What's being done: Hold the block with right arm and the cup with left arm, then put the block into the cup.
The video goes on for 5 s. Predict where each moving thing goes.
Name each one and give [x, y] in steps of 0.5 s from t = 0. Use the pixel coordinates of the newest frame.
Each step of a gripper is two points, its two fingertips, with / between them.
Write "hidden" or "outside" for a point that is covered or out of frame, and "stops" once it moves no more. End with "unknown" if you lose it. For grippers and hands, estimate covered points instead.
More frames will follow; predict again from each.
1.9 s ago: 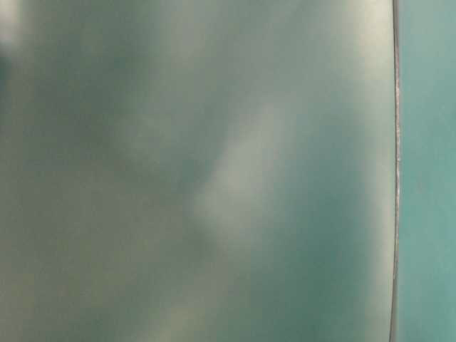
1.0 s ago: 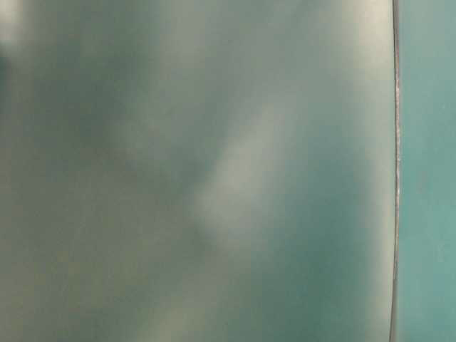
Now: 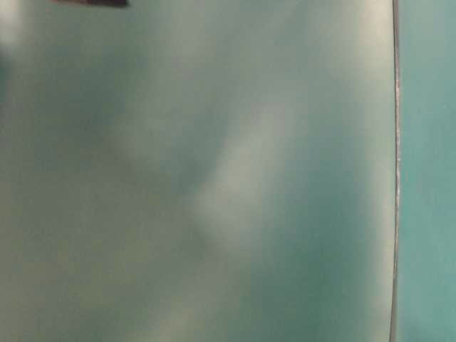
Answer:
yellow plastic cup: hidden hidden hidden hidden hidden hidden [455, 252] [455, 212] [455, 211] [455, 209] [443, 191]

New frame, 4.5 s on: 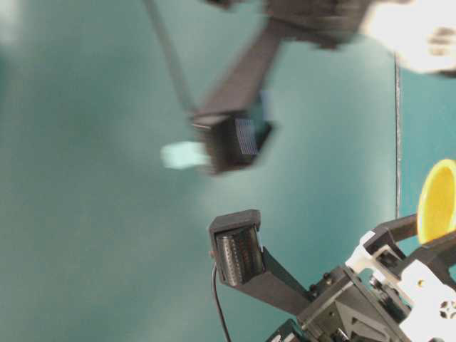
orange block: hidden hidden [316, 175] [313, 168] [310, 161] [310, 161] hidden hidden hidden hidden hidden
yellow plastic cup: [455, 209] [443, 191] [431, 174] [422, 163] [418, 159] stops
left gripper: outside outside [313, 185]/[319, 171] [310, 178]/[316, 165] [307, 171]/[313, 158] [308, 170]/[314, 157] [311, 169]/[317, 155] [314, 167]/[319, 152] stops
right gripper: outside outside [455, 146]/[434, 153] [455, 141]/[429, 150] [455, 136]/[424, 145] stops

